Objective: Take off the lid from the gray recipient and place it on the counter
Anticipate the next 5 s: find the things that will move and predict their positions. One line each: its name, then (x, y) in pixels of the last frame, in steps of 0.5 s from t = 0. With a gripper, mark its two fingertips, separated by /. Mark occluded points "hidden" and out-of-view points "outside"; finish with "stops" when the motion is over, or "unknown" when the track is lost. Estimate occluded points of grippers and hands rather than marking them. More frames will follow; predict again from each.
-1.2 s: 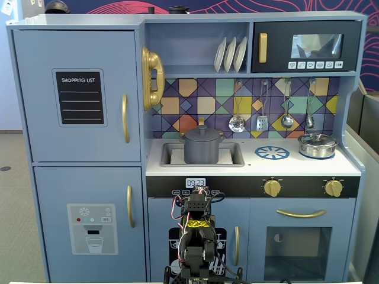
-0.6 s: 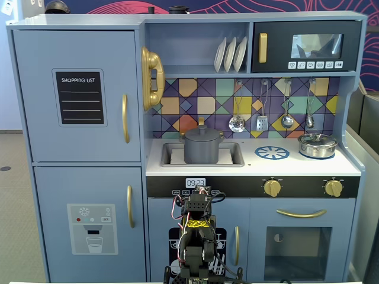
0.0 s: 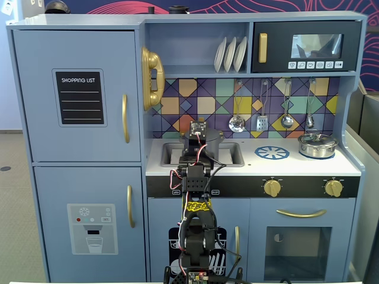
gray pot lid: (202, 134) (202, 134) (202, 134) (202, 134) (202, 134) (202, 131) (203, 124) (228, 137) (253, 150) (267, 159) (267, 160)
black robot gripper: (196, 141)/(201, 141) (196, 137)/(204, 137) (197, 133)/(207, 133) (197, 130)/(209, 130) (197, 129)/(208, 129) (198, 126)/(205, 126) (199, 119)/(206, 119) (224, 131)/(231, 132) (250, 144)/(257, 146) (264, 153)/(272, 155) (264, 155)/(272, 158)

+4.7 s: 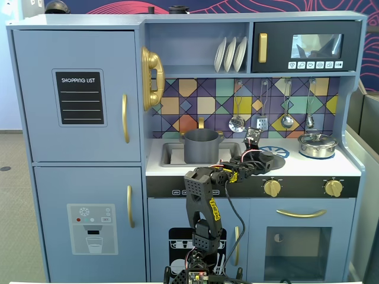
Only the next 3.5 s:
black robot gripper: (264, 154)/(271, 157) (264, 155)/(272, 158) (264, 154)/(279, 159) (238, 159)/(249, 162) (212, 164)/(219, 165) (196, 196)/(200, 196) (197, 201)/(201, 201) (197, 201)/(201, 201)

